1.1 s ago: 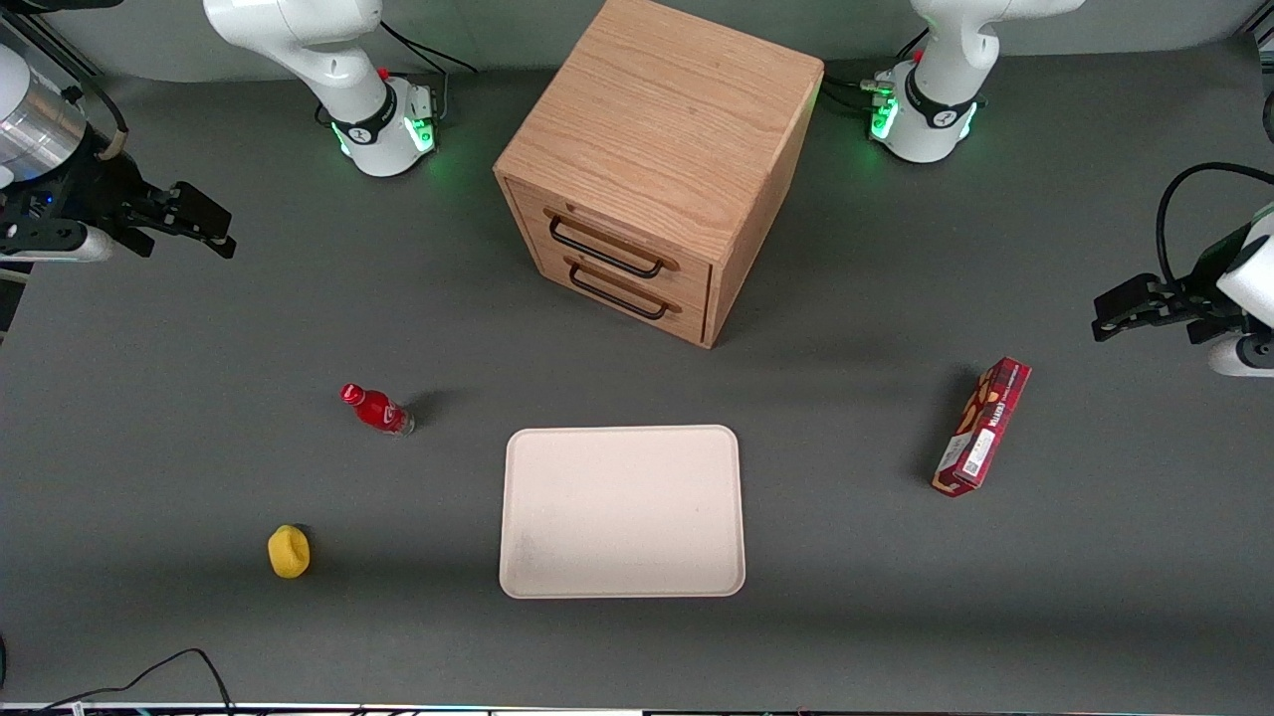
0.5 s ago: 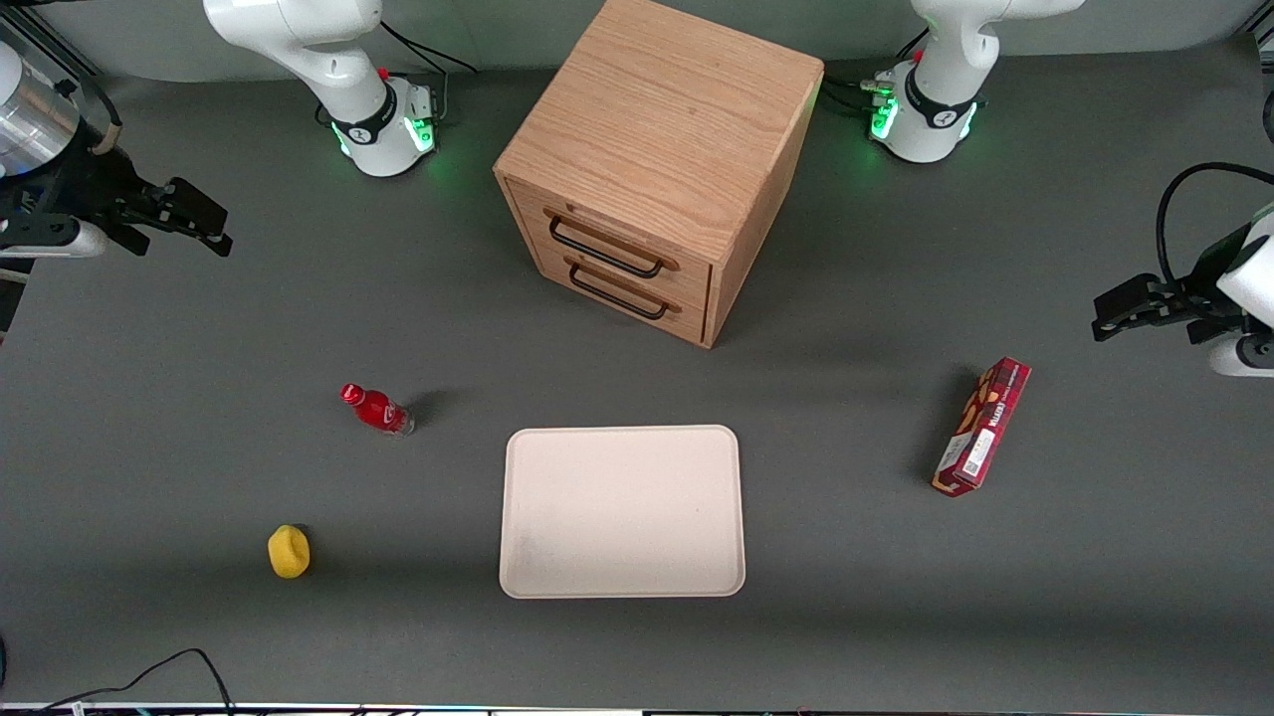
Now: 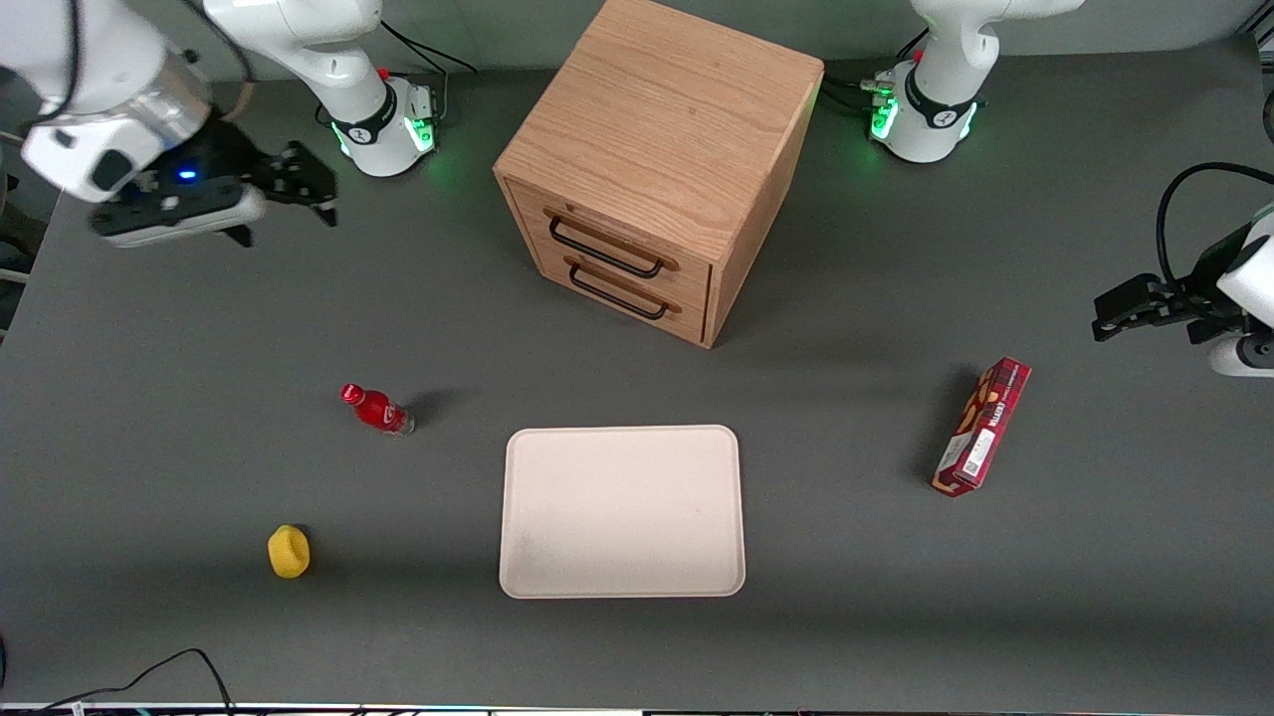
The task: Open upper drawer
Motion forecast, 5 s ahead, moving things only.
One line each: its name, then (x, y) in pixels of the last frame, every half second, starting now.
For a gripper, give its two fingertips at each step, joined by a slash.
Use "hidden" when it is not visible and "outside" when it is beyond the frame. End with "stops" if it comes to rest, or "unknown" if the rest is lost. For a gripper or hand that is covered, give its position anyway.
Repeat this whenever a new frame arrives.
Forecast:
upper wooden drawer with black handle: (645, 175) (645, 175) (645, 175) (645, 175) (645, 175) (645, 175) (630, 202) (613, 234) (601, 256) (589, 278) (579, 297)
gripper: (255, 240)/(333, 221) (433, 230)/(497, 185) (536, 295)/(574, 238) (573, 306)/(598, 247) (583, 313)/(607, 255) (592, 315)/(615, 258) (578, 348)/(603, 292) (554, 381)/(580, 326) (538, 408)/(566, 354) (514, 437)/(545, 384) (477, 465)/(508, 410)

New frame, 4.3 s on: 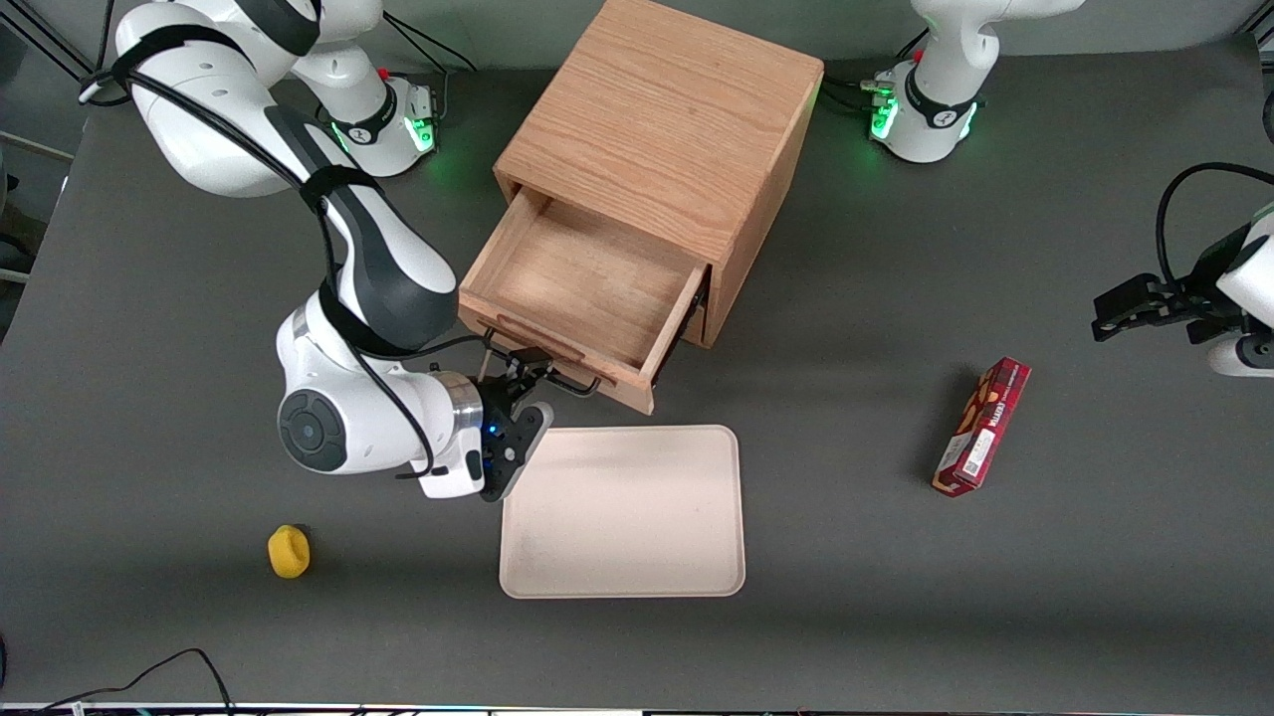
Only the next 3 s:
upper wooden drawer with black handle: (593, 271) (583, 289) (573, 307) (563, 324) stops
gripper: (524, 426)/(555, 373) (492, 454)/(523, 399) (459, 479)/(491, 424) (447, 483)/(480, 424) (370, 427)/(428, 367) (178, 270)/(263, 235) (173, 237)/(249, 222)

